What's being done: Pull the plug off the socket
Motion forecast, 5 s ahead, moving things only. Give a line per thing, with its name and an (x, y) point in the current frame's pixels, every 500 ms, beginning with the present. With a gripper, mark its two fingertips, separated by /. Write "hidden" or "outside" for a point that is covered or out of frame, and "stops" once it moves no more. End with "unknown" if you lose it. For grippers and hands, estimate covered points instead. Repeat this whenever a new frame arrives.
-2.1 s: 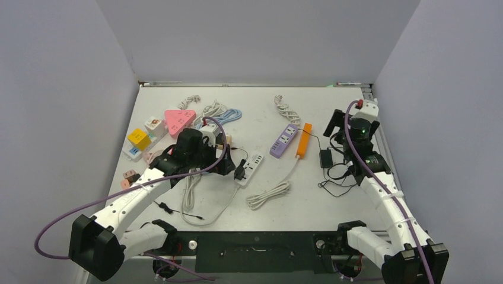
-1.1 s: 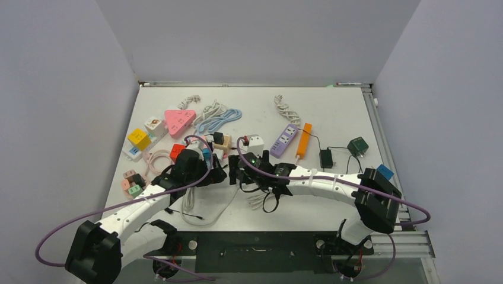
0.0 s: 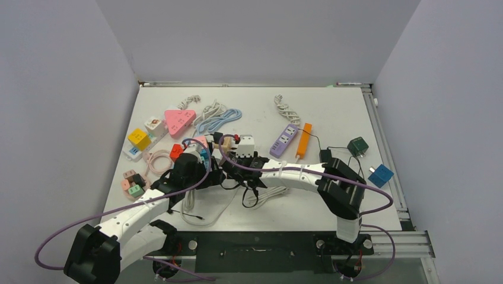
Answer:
robot's left gripper: (207, 180)/(225, 177) (206, 180)/(225, 176) (215, 176)/(232, 171) (224, 173)/(239, 168) (233, 169)/(245, 164) (242, 166)/(246, 164) (239, 164)/(242, 162) (234, 164)/(238, 162) stops
robot's right gripper: (233, 171)/(244, 171) (234, 172)/(242, 171) (242, 182)/(249, 179) (242, 184)/(248, 180) (239, 184)/(246, 179) (238, 185)/(244, 180) (240, 183)/(246, 180) (237, 182)/(244, 179) (237, 182)/(244, 179) (238, 181)/(242, 179) (241, 182)/(244, 180)

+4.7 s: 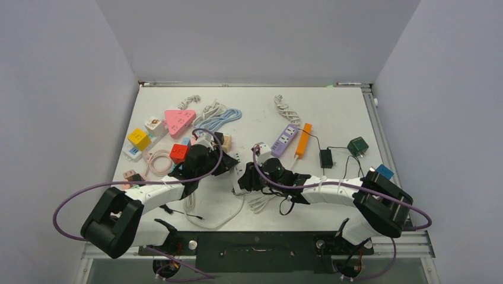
white power strip: (239, 173) (239, 172) (238, 172) (238, 172) (239, 171) (239, 171) (233, 172) (231, 172) (232, 167) (234, 158) (236, 149)
black plug adapter with cord: (243, 183) (242, 183) (242, 183) (241, 184) (243, 183) (243, 182) (238, 183) (237, 184) (242, 178) (258, 153) hidden
robot's left gripper: (234, 163)/(237, 162) (234, 163)/(238, 162) (232, 165)/(236, 164) (232, 163)/(235, 162) (232, 162)/(236, 161) (233, 161)/(237, 161) (228, 163)/(232, 162) (226, 163)/(230, 162) (227, 161)/(231, 160) (229, 145)/(233, 144) (231, 137)/(235, 136)
robot's right gripper: (239, 181)/(243, 180) (241, 182)/(244, 180) (238, 184)/(242, 182) (236, 183)/(240, 181) (237, 181)/(242, 179) (239, 182)/(242, 180) (234, 183)/(238, 181) (232, 182)/(237, 179) (239, 178)/(243, 175) (249, 148)/(255, 145) (301, 121)/(308, 121)

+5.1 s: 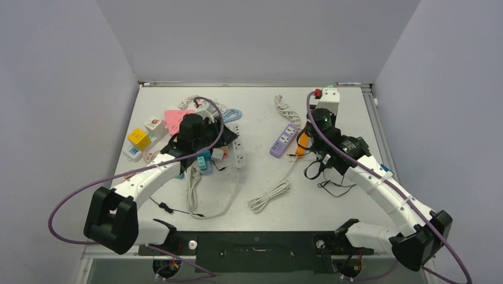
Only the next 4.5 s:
white power strip: (237, 146) (244, 139) (253, 141) (263, 143) (273, 146) (282, 147) (277, 145) stops
black plug adapter with cord: hidden (325, 158) hidden hidden (345, 153) (338, 154) (338, 154) hidden (338, 154) (338, 154)
purple power strip: (284, 140) (284, 140) (285, 141) (286, 142) (289, 143) (296, 145) stops
robot's left gripper: (232, 136)/(236, 135) (241, 128)/(245, 128) (268, 128)/(271, 128) (269, 129)/(273, 130) (280, 135)/(283, 135) (287, 135)/(293, 136) (273, 130)/(290, 133) (233, 108)/(252, 107) (157, 116)/(183, 110) (152, 144)/(178, 138)
robot's right gripper: (313, 122)/(319, 122) (339, 139)/(345, 140) (363, 154)/(368, 157) (362, 149)/(367, 153) (353, 143)/(363, 149) (350, 139)/(364, 147) (340, 138)/(358, 148) (319, 133)/(341, 139) (321, 124)/(345, 126) (323, 129)/(347, 132)

